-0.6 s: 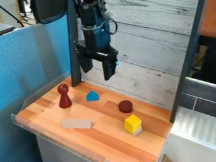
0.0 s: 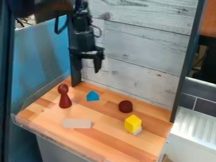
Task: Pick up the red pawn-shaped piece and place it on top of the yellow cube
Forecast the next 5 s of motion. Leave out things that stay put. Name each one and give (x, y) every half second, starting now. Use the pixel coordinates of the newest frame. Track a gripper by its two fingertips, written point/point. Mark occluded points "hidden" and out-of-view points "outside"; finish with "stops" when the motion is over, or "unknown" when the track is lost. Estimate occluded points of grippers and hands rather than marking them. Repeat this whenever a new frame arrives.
red pawn-shaped piece: (64, 97) (64, 97) (64, 97) (64, 97) (63, 97) (63, 98) (81, 101) (103, 104) (125, 107) (128, 106) (131, 107)
black robot gripper: (78, 70)/(97, 72) (62, 76)/(80, 78) (46, 81)/(64, 84) (49, 83)/(67, 86) (52, 88)/(67, 91) (54, 92)/(66, 95) (72, 94)/(85, 98) (94, 95)/(107, 101) (116, 97)/(130, 103) (120, 97)/(134, 103) (123, 98)/(136, 105)

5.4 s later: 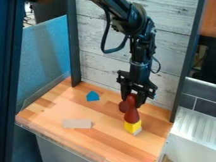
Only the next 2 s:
black robot gripper: (124, 100)/(137, 108) (126, 98)/(139, 105) (127, 99)/(141, 106) (127, 101)/(142, 109) (126, 103)/(144, 113)

